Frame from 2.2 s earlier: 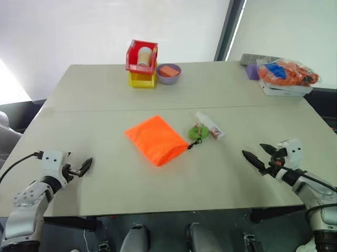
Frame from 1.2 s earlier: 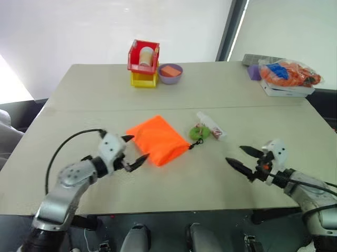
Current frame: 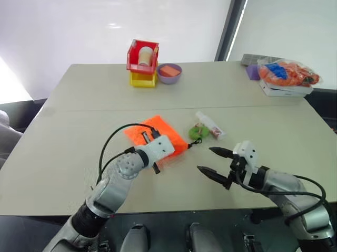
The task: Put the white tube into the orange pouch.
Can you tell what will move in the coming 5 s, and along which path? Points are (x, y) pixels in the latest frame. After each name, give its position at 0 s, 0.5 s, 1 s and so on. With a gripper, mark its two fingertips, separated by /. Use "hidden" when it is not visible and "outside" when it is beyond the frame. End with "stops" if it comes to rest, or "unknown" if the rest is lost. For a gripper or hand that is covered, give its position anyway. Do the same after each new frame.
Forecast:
white tube: (211, 125) (211, 125) (211, 124) (206, 127) (194, 135) (182, 144) hidden hidden hidden hidden hidden
green plush charm: (199, 132) (198, 132) (197, 133) (197, 133) (197, 133) (197, 133) (197, 133) (197, 133) (194, 137) (190, 141) (191, 141)
left gripper: (163, 151)/(165, 154) (163, 140)/(165, 142) (163, 136)/(165, 139) (164, 135)/(166, 137) (167, 136)/(169, 138) (169, 136)/(171, 138) (169, 140)/(171, 142) (166, 143)/(168, 145) (155, 145)/(157, 148) (145, 144)/(149, 150) (143, 138)/(149, 146)
right gripper: (197, 166)/(209, 148) (203, 148)/(215, 137) (209, 135)/(218, 130) (206, 134)/(215, 130) (196, 142)/(204, 137) (185, 151)/(193, 145) (174, 152)/(184, 141) (169, 155)/(181, 140) (179, 156)/(193, 138) (191, 148)/(205, 132) (190, 149)/(199, 137)

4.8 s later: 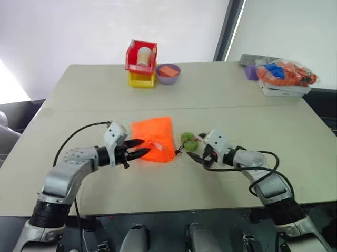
green plush charm: (190, 142) (193, 139) (214, 121) (218, 125) (222, 129) (221, 130) (205, 122) (194, 114) stops
left gripper: (145, 141)/(151, 149) (140, 134)/(147, 141) (154, 127)/(163, 137) (164, 125)/(174, 142) (172, 127)/(181, 146) (179, 130)/(186, 150) (179, 132)/(186, 150) (175, 126)/(187, 144) (171, 125)/(189, 141) (179, 135)/(199, 151) (181, 135)/(198, 147)
right gripper: (186, 152)/(199, 135) (196, 144)/(199, 141) (217, 130)/(221, 126) (220, 133)/(223, 129) (224, 136)/(228, 133) (223, 137)/(226, 133) (207, 130)/(210, 126) (197, 123)/(200, 119) stops

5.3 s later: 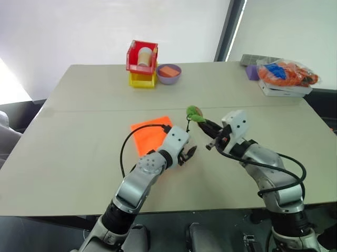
orange drawstring pouch: (156, 141) (156, 141) (156, 141) (156, 141) (157, 141) (160, 139) (165, 140) (163, 141) (162, 142) stops
green plush charm: (195, 114) (194, 114) (193, 114) (193, 114) (200, 111) (217, 115) (234, 130) (217, 124) (201, 118) (186, 110) (186, 110)
left gripper: (183, 135)/(197, 145) (185, 137)/(195, 143) (186, 137)/(194, 141) (185, 137)/(194, 141) (161, 125)/(173, 134) (165, 130)/(176, 139) (166, 116)/(176, 127) (168, 120)/(177, 133) (170, 124)/(179, 139) (172, 128)/(180, 145) (173, 132)/(183, 153)
right gripper: (197, 123)/(200, 119) (196, 123)/(199, 119) (196, 123)/(199, 119) (196, 123)/(199, 119) (202, 120)/(206, 116) (219, 122)/(222, 120) (234, 137)/(238, 135) (219, 131)/(223, 129) (204, 126)/(208, 123) (191, 120)/(195, 115) (191, 120)/(195, 115)

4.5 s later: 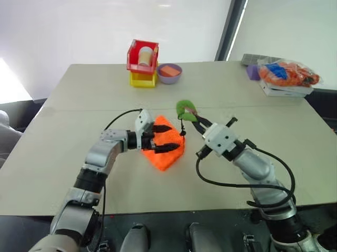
green plush charm: (186, 110) (186, 110) (188, 111) (195, 107) (201, 104) (201, 103) (199, 104) (198, 105) stops
left gripper: (172, 128)/(180, 145) (173, 132)/(183, 153) (177, 130)/(190, 151) (181, 129)/(195, 142) (185, 129)/(200, 133) (189, 123)/(205, 128) (191, 122)/(207, 127) (188, 124)/(204, 130) (187, 129)/(203, 136) (188, 133)/(201, 140) (188, 133)/(197, 138)
right gripper: (191, 120)/(195, 115) (191, 120)/(195, 115) (192, 120)/(196, 116) (197, 116)/(202, 112) (203, 112)/(208, 109) (203, 112)/(208, 108) (202, 113)/(207, 109) (201, 114)/(206, 111) stops

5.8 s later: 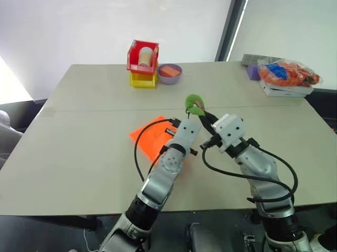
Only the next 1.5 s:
green plush charm: (195, 104) (208, 106) (223, 109) (228, 111)
left gripper: (187, 134)/(190, 135) (187, 142)/(189, 144) (186, 152)/(188, 155) (185, 156)/(187, 159)
right gripper: (198, 114)/(203, 110) (211, 113)/(215, 110) (227, 113)/(231, 110) (232, 113)/(236, 111)

